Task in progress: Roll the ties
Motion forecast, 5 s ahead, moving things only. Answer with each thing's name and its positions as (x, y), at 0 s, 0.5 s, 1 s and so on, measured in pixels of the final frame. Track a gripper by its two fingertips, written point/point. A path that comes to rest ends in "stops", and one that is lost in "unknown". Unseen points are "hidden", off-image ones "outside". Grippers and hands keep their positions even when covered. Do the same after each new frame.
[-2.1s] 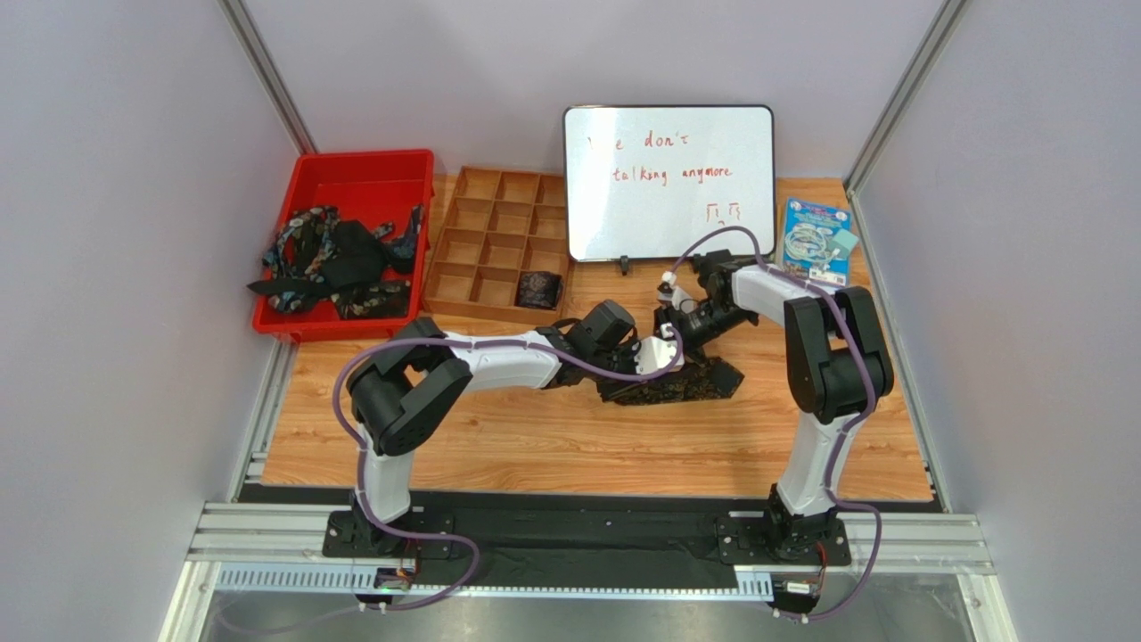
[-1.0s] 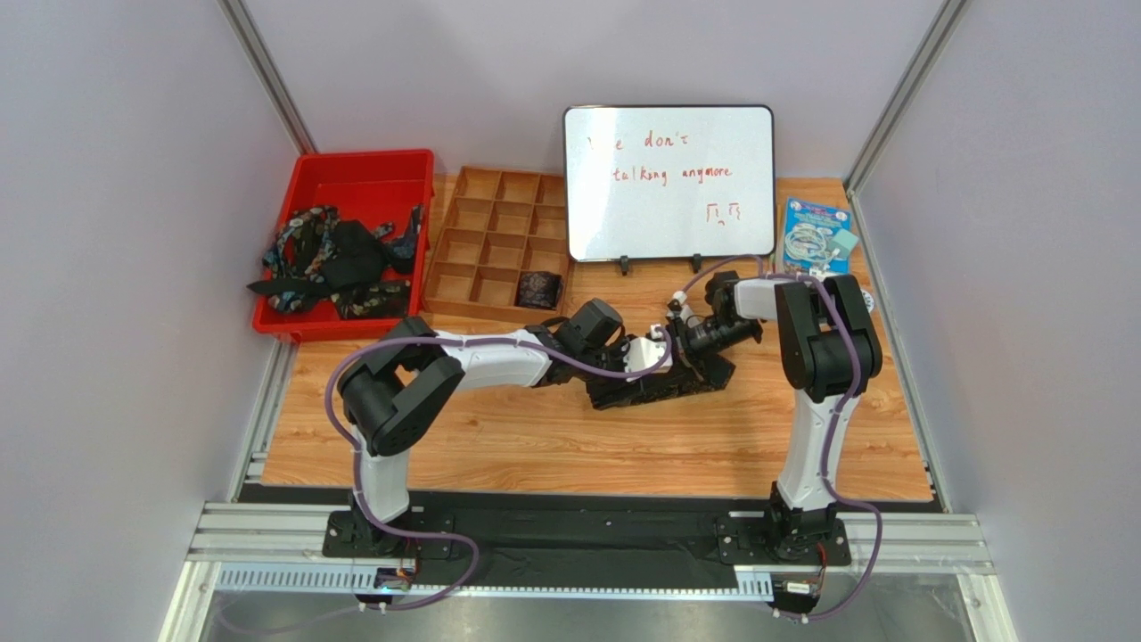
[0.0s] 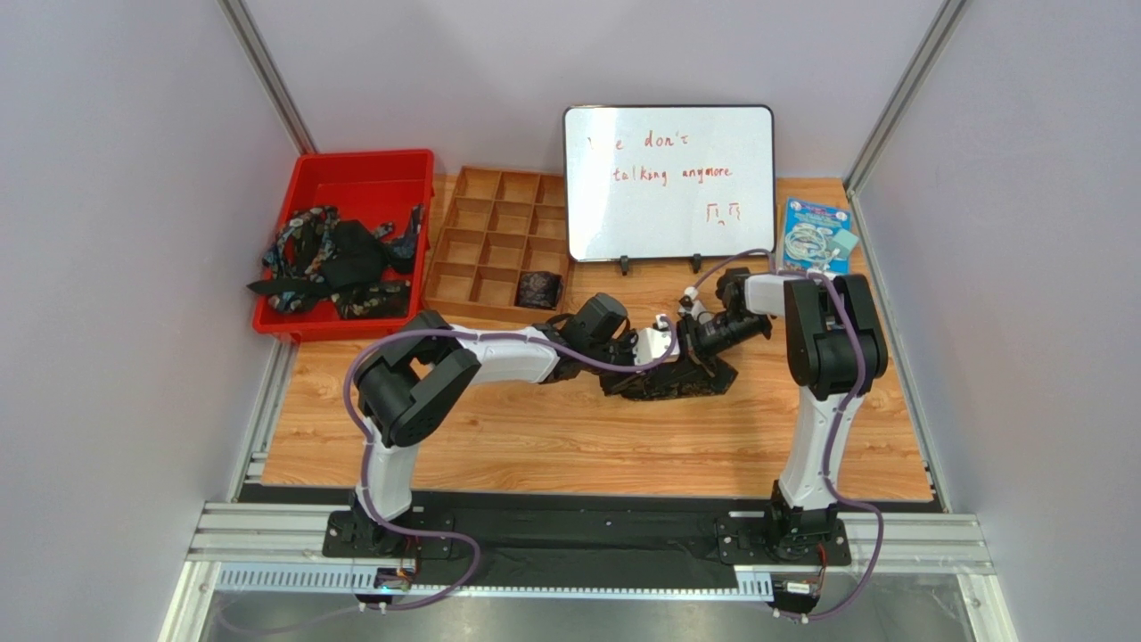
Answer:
robot's left gripper: (641, 380)/(643, 389) (634, 382)/(635, 394) (631, 384)/(632, 395) (631, 384)/(631, 396) (629, 385)/(630, 396) (628, 375)/(631, 401) (631, 372)/(634, 403) (645, 375)/(649, 393) (664, 378)/(668, 396) stops

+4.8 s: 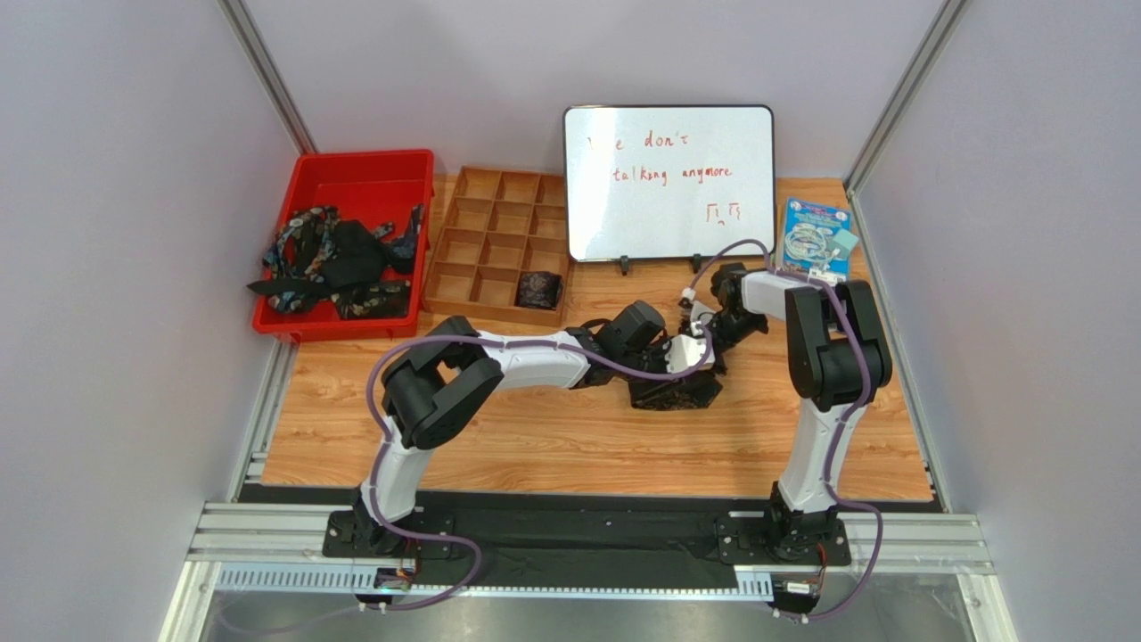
robot's right gripper: (668, 394)/(668, 394) (673, 376)/(682, 380) (667, 382)/(678, 390) (673, 388)/(673, 388) (677, 394)/(677, 394) (678, 395)/(678, 395) (673, 396)/(673, 396) (667, 398)/(667, 398) (664, 397)/(664, 397) (665, 393)/(667, 393) (675, 371)/(696, 377)

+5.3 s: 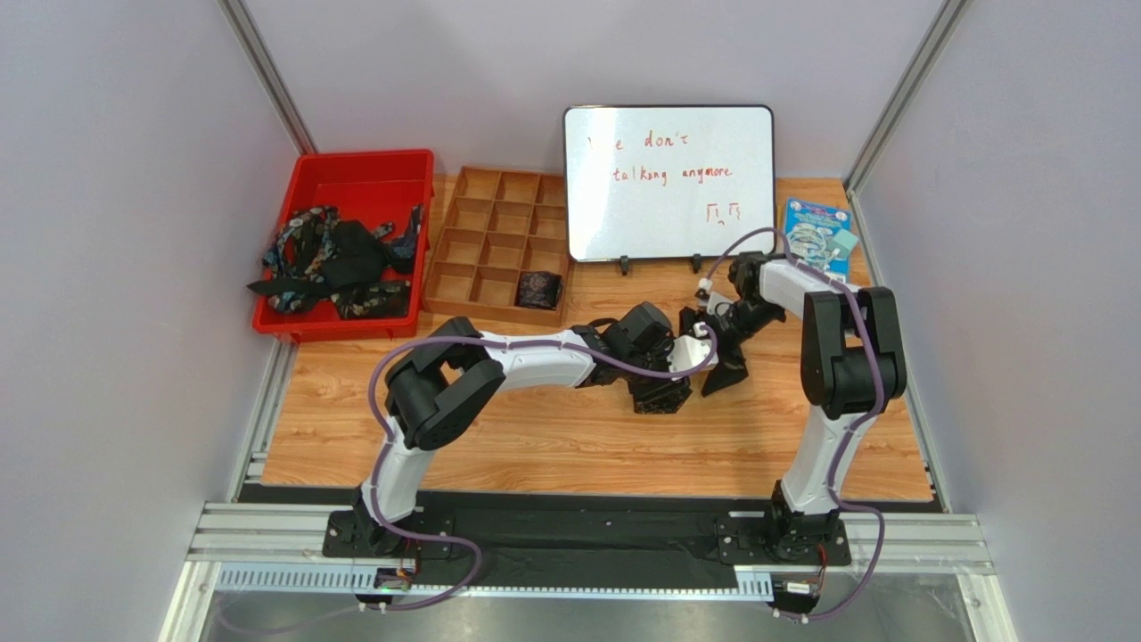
dark patterned tie: (661, 394) (660, 392) (660, 392) (657, 390) (652, 386) (646, 380) (592, 309) (504, 270) (501, 275) (520, 261) (544, 250)
robot's left gripper: (661, 384)/(665, 401) (660, 384)/(664, 401) (660, 383)/(663, 400) (659, 383)/(662, 399) (656, 381)/(660, 397) (617, 364)/(633, 402) (536, 314)/(566, 348) (413, 297)/(462, 313) (379, 311)/(432, 319) stops
robot's right gripper: (671, 380)/(701, 393) (663, 382)/(686, 398) (671, 375)/(693, 394) (665, 379)/(676, 388) (668, 381)/(669, 381) (663, 370)/(664, 370) (614, 305)/(615, 305) (519, 257)/(520, 257) (514, 267)/(514, 267) (538, 251)/(538, 251) (560, 240)/(560, 240)

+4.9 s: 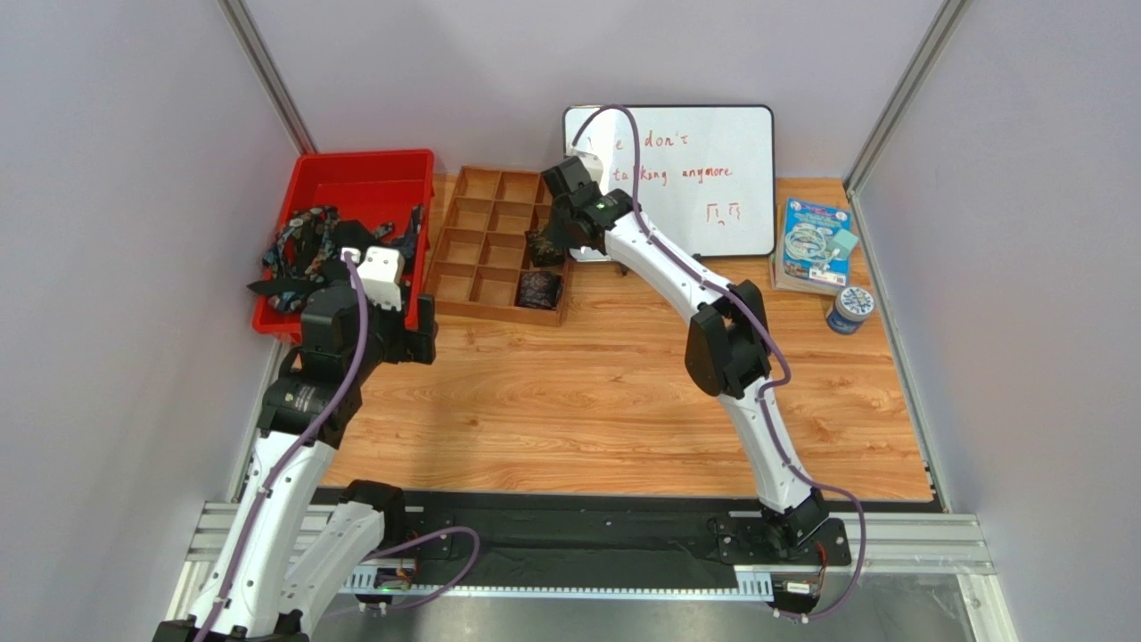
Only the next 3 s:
robot's left gripper: (381, 317)/(434, 324) (383, 319)/(435, 327) (388, 320)/(439, 329) (391, 320)/(442, 329) (390, 320)/(441, 329) (390, 321)/(441, 330) (414, 301)/(460, 316)
robot's right gripper: (560, 239)/(561, 239) (562, 254)/(562, 254) (550, 248)/(565, 253) (540, 235)/(558, 240) (533, 234)/(539, 235) (535, 237)/(542, 238) (513, 214)/(557, 211)

